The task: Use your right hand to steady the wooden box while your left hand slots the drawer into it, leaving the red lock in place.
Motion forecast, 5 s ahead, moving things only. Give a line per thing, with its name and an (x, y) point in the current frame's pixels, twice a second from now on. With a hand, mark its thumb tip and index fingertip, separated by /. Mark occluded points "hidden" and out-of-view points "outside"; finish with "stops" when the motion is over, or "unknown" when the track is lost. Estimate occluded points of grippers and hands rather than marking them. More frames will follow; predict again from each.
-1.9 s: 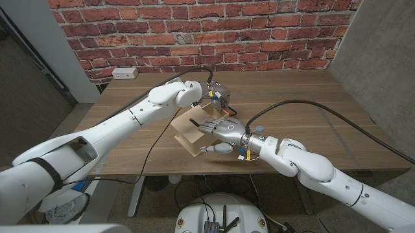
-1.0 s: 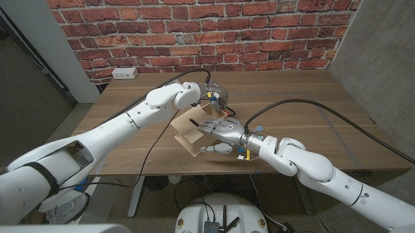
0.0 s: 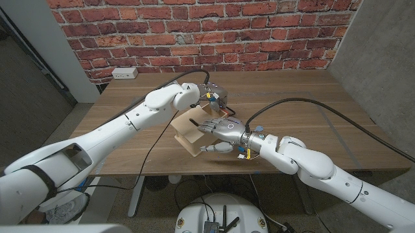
left robot hand: (217, 111)/(224, 109) (217, 112)/(224, 109) (217, 114)/(225, 109) (218, 115)/(226, 108) (219, 112)/(227, 106) (221, 110)/(227, 105) (223, 108)/(228, 105) (225, 105)/(229, 105) stops

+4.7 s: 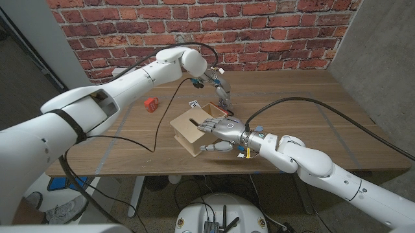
wooden drawer with red front: (209, 118) (209, 118) (209, 118) (209, 118) (208, 118) (207, 118) (207, 119) (205, 120) (203, 121) (201, 122) (199, 124)
left robot hand: (226, 106)/(229, 111) (227, 106)/(229, 111) (228, 106)/(229, 112) (228, 106)/(228, 112) (228, 106)/(227, 112) (228, 106)/(226, 112) (227, 106)/(225, 113) (226, 107)/(223, 114) (225, 108)/(220, 115) (224, 109)/(218, 116) (223, 109)/(216, 117)

